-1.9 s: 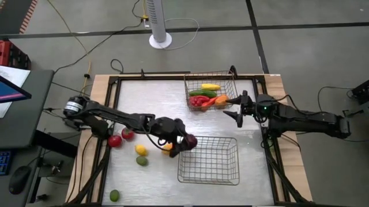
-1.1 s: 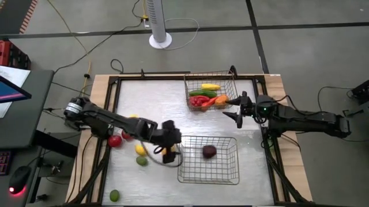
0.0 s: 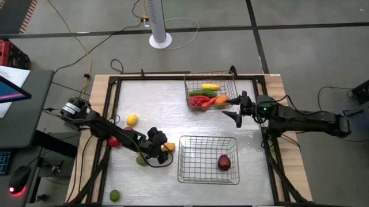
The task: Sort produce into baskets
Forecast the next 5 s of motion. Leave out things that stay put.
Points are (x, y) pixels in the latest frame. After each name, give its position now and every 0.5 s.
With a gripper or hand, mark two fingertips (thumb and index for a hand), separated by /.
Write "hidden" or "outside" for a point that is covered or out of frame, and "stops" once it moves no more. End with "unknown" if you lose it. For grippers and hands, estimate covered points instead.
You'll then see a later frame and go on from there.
orange mango: (168, 148) (167, 146) (168, 139) (172, 128) (197, 149) (204, 155) (208, 167) stops
robot's left gripper: (168, 139)/(173, 150) (167, 139)/(171, 148) (167, 141)/(169, 147) (174, 123)/(176, 130) (199, 146)/(199, 153) (202, 140)/(203, 152) (171, 133)/(174, 146) (148, 152)/(151, 163) (145, 161)/(145, 172) (143, 156)/(142, 166) (144, 157)/(144, 163)

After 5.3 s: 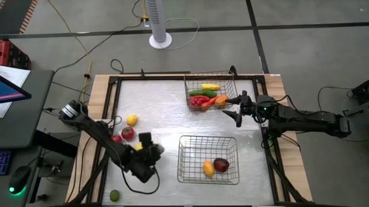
dull green lime: (159, 149) (180, 153) (200, 157) (207, 159) stops
yellow lemon: (141, 149) (141, 149) hidden (141, 149) (141, 149) hidden (188, 138) (197, 149) (198, 154) stops
robot's left gripper: (159, 145)/(160, 152) (189, 141)/(189, 148) (174, 140)/(175, 153) (145, 145)/(145, 157) (140, 143)/(139, 154) (148, 142)/(147, 148) (187, 136)/(187, 144) (189, 130)/(190, 144) (144, 124)/(149, 134) (128, 123)/(135, 135) (127, 129)/(134, 139)

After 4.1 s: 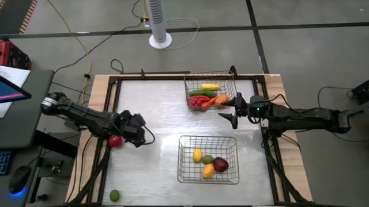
yellow lemon: (197, 155) (197, 155) (197, 155) (197, 155) (197, 155) (197, 158) (197, 168) stops
red tomato: hidden hidden hidden (149, 136) (182, 138) (192, 151) (192, 158) stops
yellow lemon: hidden hidden hidden (132, 120) (132, 120) hidden hidden hidden hidden hidden (179, 132)
robot's left gripper: (139, 124)/(144, 133) (126, 124)/(133, 135) (127, 129)/(133, 139) (152, 130)/(157, 139) (186, 134)/(187, 144) (184, 132)/(186, 147) (146, 120)/(152, 131) (132, 114)/(140, 122) (129, 118)/(136, 124) (144, 117)/(147, 120) (181, 132)/(181, 138)

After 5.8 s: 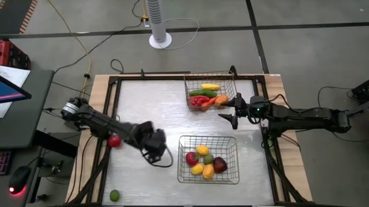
red tomato: (192, 159) (192, 159) (192, 159) (192, 159) (192, 159) (192, 159) (192, 159) (189, 151) stops
bright red apple: (115, 141) (115, 141) (115, 141) (114, 145) (142, 146) (170, 148) (186, 152) (192, 160) (193, 163) stops
robot's left gripper: (157, 137)/(160, 148) (124, 139)/(127, 152) (119, 134)/(120, 149) (115, 141)/(115, 152) (121, 143)/(120, 152) (165, 138)/(167, 148) (192, 147)/(192, 160) (167, 153)/(169, 167) (128, 185)/(134, 196) (113, 192)/(119, 204) (111, 188)/(116, 200)

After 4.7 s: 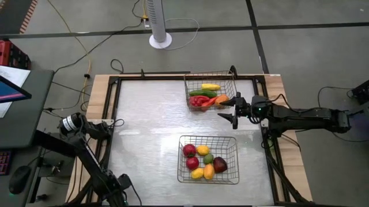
robot's left gripper: (111, 190)/(116, 202) (109, 188)/(113, 201) (110, 190)/(113, 199) (137, 171)/(140, 179) (170, 147)/(172, 156) (188, 140)/(189, 150) (179, 129)/(180, 142) (161, 118)/(163, 127) (150, 115)/(151, 124) (145, 123)/(144, 131) (144, 129)/(142, 138)
robot's right gripper: (218, 114)/(220, 104) (218, 114)/(220, 104) (218, 113)/(220, 103) (218, 113)/(220, 103) (218, 114)/(220, 104) (218, 114)/(220, 104) (221, 114)/(223, 104) (231, 112)/(233, 102) (233, 107)/(237, 98) stops

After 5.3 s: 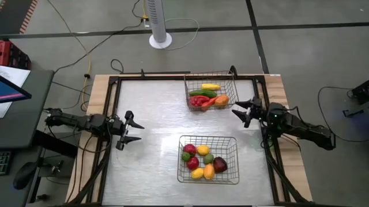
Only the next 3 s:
human hand: outside outside (3, 178)/(13, 169) (6, 178)/(17, 169) (11, 178)/(23, 168) stops

